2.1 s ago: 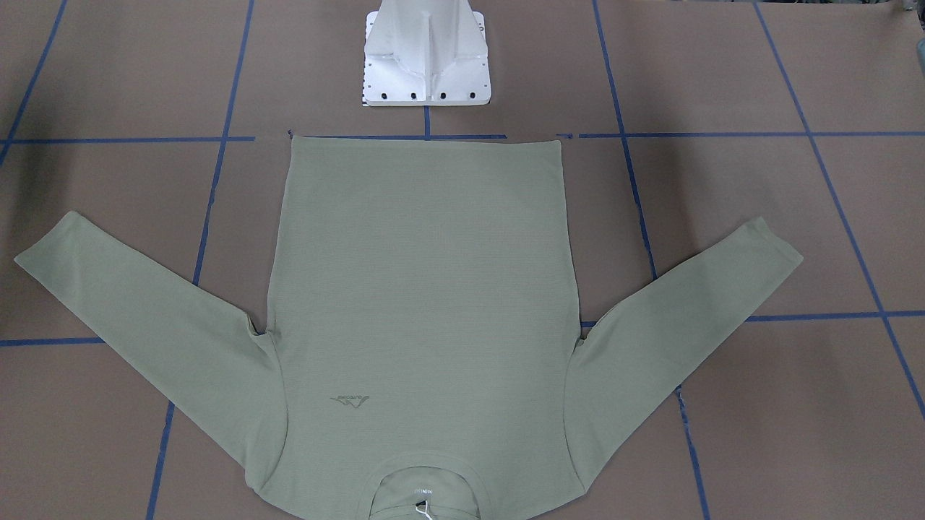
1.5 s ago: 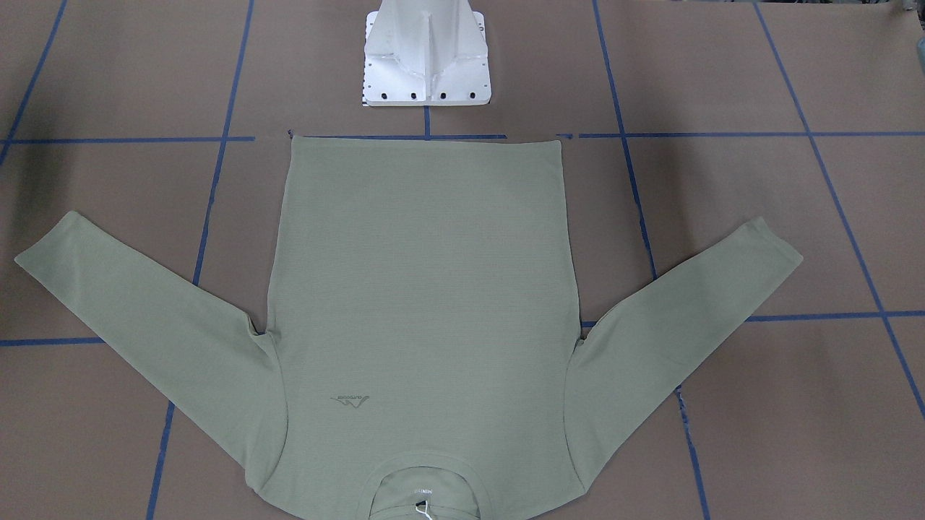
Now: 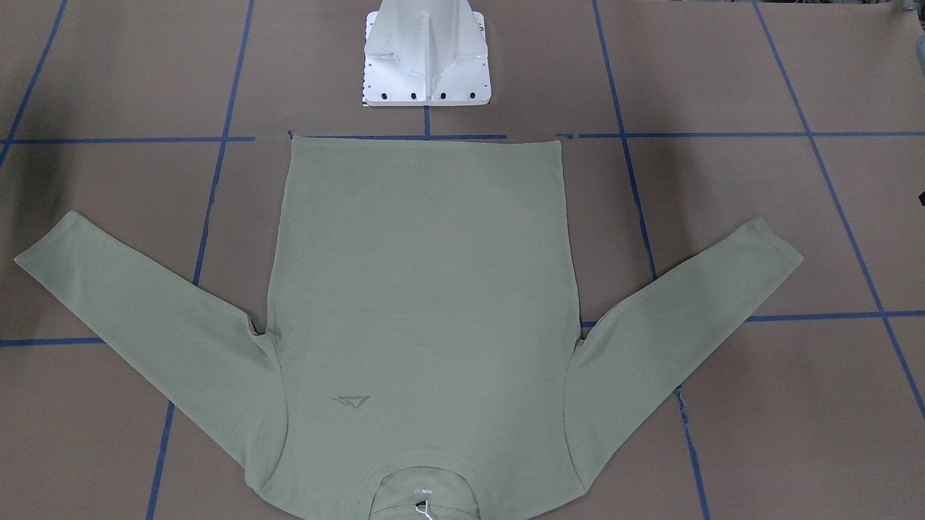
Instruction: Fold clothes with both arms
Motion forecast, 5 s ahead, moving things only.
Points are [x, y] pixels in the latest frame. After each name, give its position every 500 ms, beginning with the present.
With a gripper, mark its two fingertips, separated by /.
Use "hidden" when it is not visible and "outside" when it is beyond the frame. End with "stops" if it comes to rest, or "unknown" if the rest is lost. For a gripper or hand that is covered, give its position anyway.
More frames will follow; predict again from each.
green long-sleeved shirt: [419, 341] [419, 341] [419, 341] [419, 341] [420, 341] [420, 341] [429, 341] [446, 341] [458, 339] stops
robot's right gripper: outside [6, 249]/outside [48, 257]/[6, 261] [43, 253]/[7, 255] [33, 255]/[22, 256] [31, 256]/[30, 256] [77, 254]/[76, 254] [262, 261]/[261, 260] [477, 262]/[475, 262] [555, 274]/[554, 274] [601, 273]/[566, 271]

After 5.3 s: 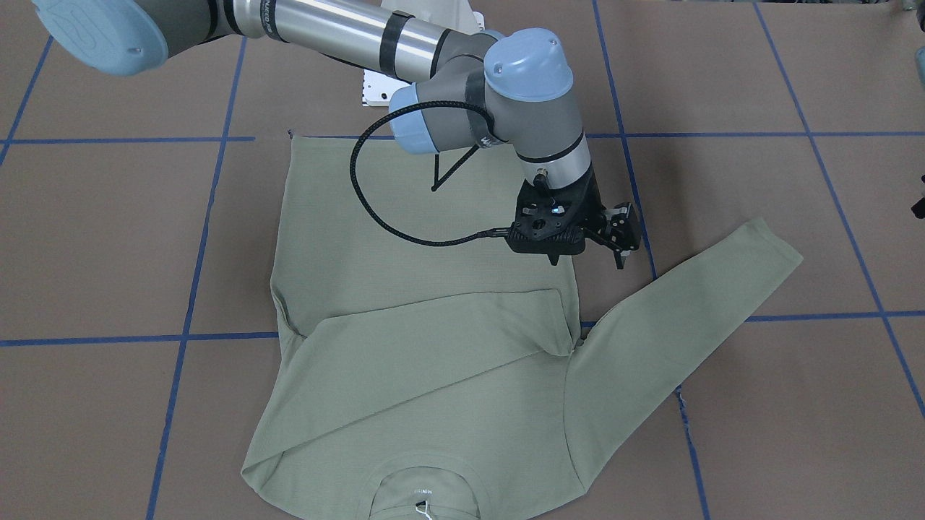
green long-sleeved shirt: [465, 338] [465, 338] [465, 338] [465, 338] [465, 338] [465, 338] [465, 338] [464, 338] [454, 337] [440, 336] [427, 335]
robot's left gripper: outside/[915, 215] outside/[887, 227] [883, 277]/[839, 274] [839, 271]/[799, 267] [817, 266]/[784, 263] [804, 261]/[775, 258] [799, 259]/[773, 256] [777, 257]/[776, 257] [741, 249]/[740, 249] [569, 260]/[568, 260] [382, 272]/[381, 272]
robot's right gripper: [618, 266]/[560, 263] [534, 260]/[478, 252] [352, 278]/[299, 275] [287, 264]/[235, 265] [284, 258]/[232, 260] [285, 255]/[233, 257] [286, 255]/[234, 257] [283, 255]/[232, 257] [265, 258]/[213, 260] [194, 270]/[141, 271] [138, 271]/[85, 272]

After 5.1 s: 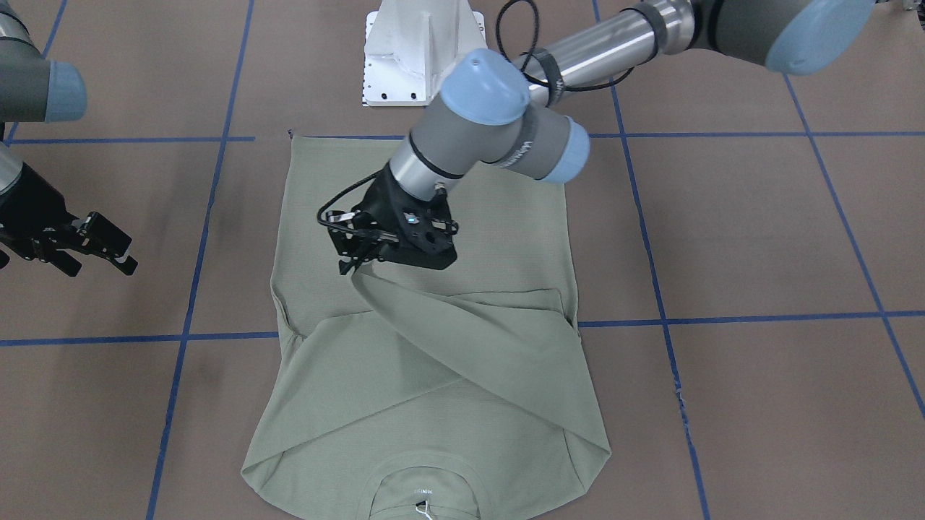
robot's left gripper: [345, 273]/[344, 273] [281, 283]/[279, 282] [289, 275]/[254, 269] [370, 232]/[332, 222] [465, 219]/[427, 207] [503, 209]/[461, 196] [500, 207]/[463, 196] [503, 209]/[467, 199] [500, 207]/[464, 196] [498, 206]/[461, 194] [501, 198]/[466, 194]
robot's right gripper: [133, 270]/[81, 272] [124, 267]/[73, 268] [125, 266]/[74, 268] [166, 236]/[120, 235] [288, 182]/[247, 178] [330, 139]/[295, 131] [321, 141]/[291, 130] [316, 148]/[289, 137] [311, 150]/[289, 140] [302, 145]/[301, 145] [305, 140]/[304, 139]

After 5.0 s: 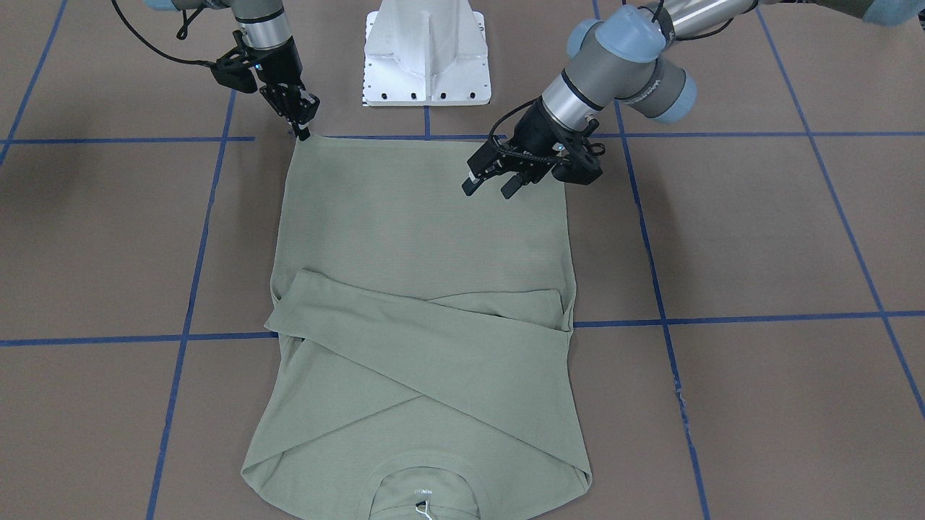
green long-sleeved shirt: [421, 335] [421, 335] [421, 335] [421, 335] [421, 335] [422, 322] [423, 305] [425, 292] [426, 316] [427, 341] [428, 359]
robot's left gripper: [501, 198]/[466, 195] [540, 160]/[503, 167] [571, 154]/[538, 163] [571, 145]/[541, 154] [554, 146]/[550, 148] [545, 122]/[544, 123] [533, 82]/[532, 82] [531, 96]/[530, 96] [564, 197]/[563, 197] [602, 303]/[600, 304] [604, 363]/[603, 363]
robot's right gripper: [305, 140]/[304, 140] [307, 138]/[305, 138] [308, 138]/[307, 137] [309, 137]/[308, 137] [309, 137]/[308, 137] [307, 125]/[306, 124] [303, 88]/[302, 88] [286, 105]/[285, 105] [286, 196]/[285, 196] [252, 323]/[250, 322] [257, 394]/[255, 393]

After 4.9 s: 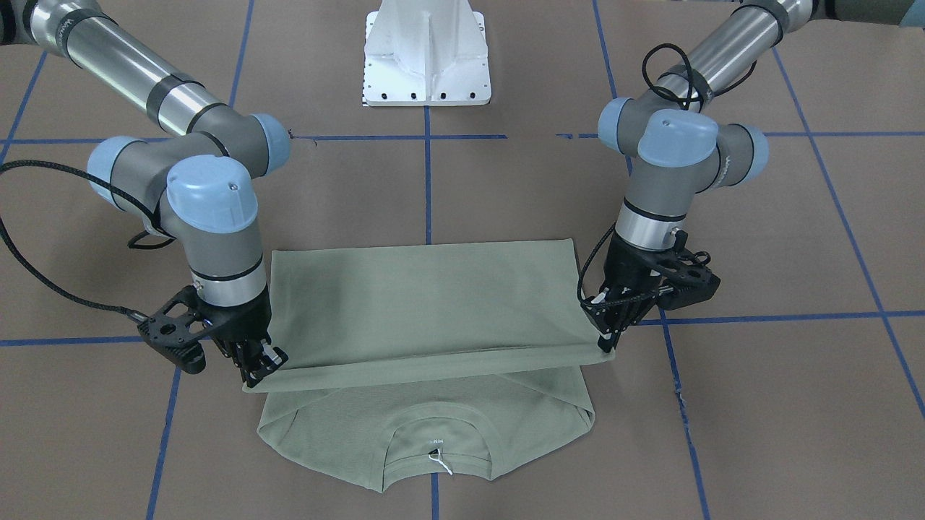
green long-sleeved shirt: [428, 358] [428, 359] [428, 361] [428, 361] [428, 361] [428, 361] [427, 360] [425, 358] [413, 342] [369, 280] [337, 236]
robot's left gripper: [606, 350]/[605, 350] [603, 381]/[602, 382] [608, 385]/[606, 386] [618, 381]/[590, 390] [618, 375]/[590, 382] [618, 372]/[591, 378] [617, 371]/[589, 377] [616, 370]/[588, 376] [608, 366]/[579, 371] [569, 335]/[541, 337] [538, 286]/[512, 287]
robot's right gripper: [254, 382]/[252, 381] [257, 410]/[255, 409] [257, 418]/[253, 416] [276, 396]/[258, 384] [273, 297]/[253, 284] [287, 275]/[266, 260] [288, 273]/[269, 259] [280, 267]/[278, 265] [264, 226]/[264, 226] [267, 125]/[266, 125] [268, 85]/[266, 84]

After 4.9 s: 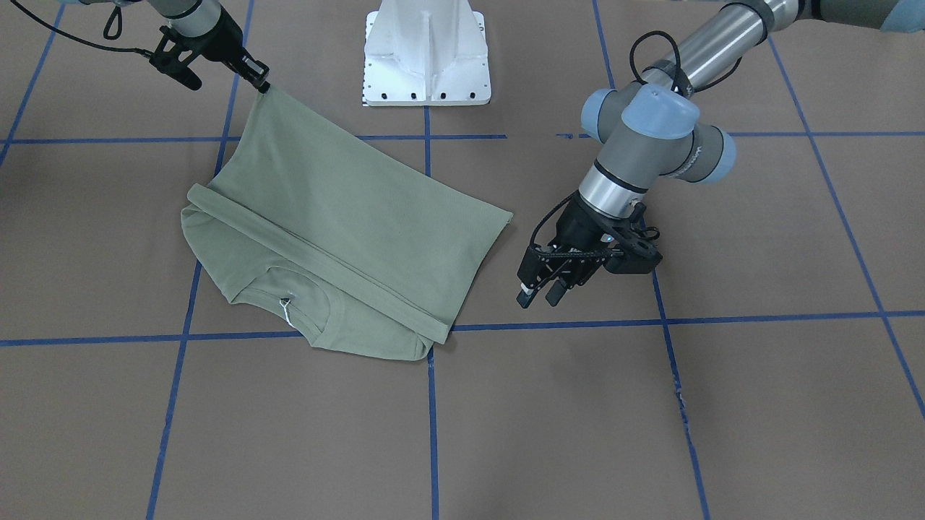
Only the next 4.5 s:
green long-sleeved shirt: [337, 235] [337, 237] [337, 237] [337, 237] [338, 238] [346, 243] [355, 249] [375, 270] [403, 300] [430, 331]
robot's left gripper: [548, 305]/[522, 307] [514, 223]/[489, 226] [514, 206]/[489, 212] [503, 206]/[481, 212] [507, 216]/[487, 222] [503, 224]/[497, 226] [509, 236]/[508, 236] [563, 324]/[562, 324] [572, 437]/[571, 437] [564, 477]/[562, 478]
robot's right gripper: [267, 90]/[266, 89] [272, 97]/[254, 86] [253, 183]/[222, 166] [242, 229]/[211, 210] [241, 233]/[210, 213] [242, 232]/[211, 213] [243, 232]/[212, 213] [245, 231]/[214, 212] [246, 232]/[215, 214] [268, 231]/[235, 214]

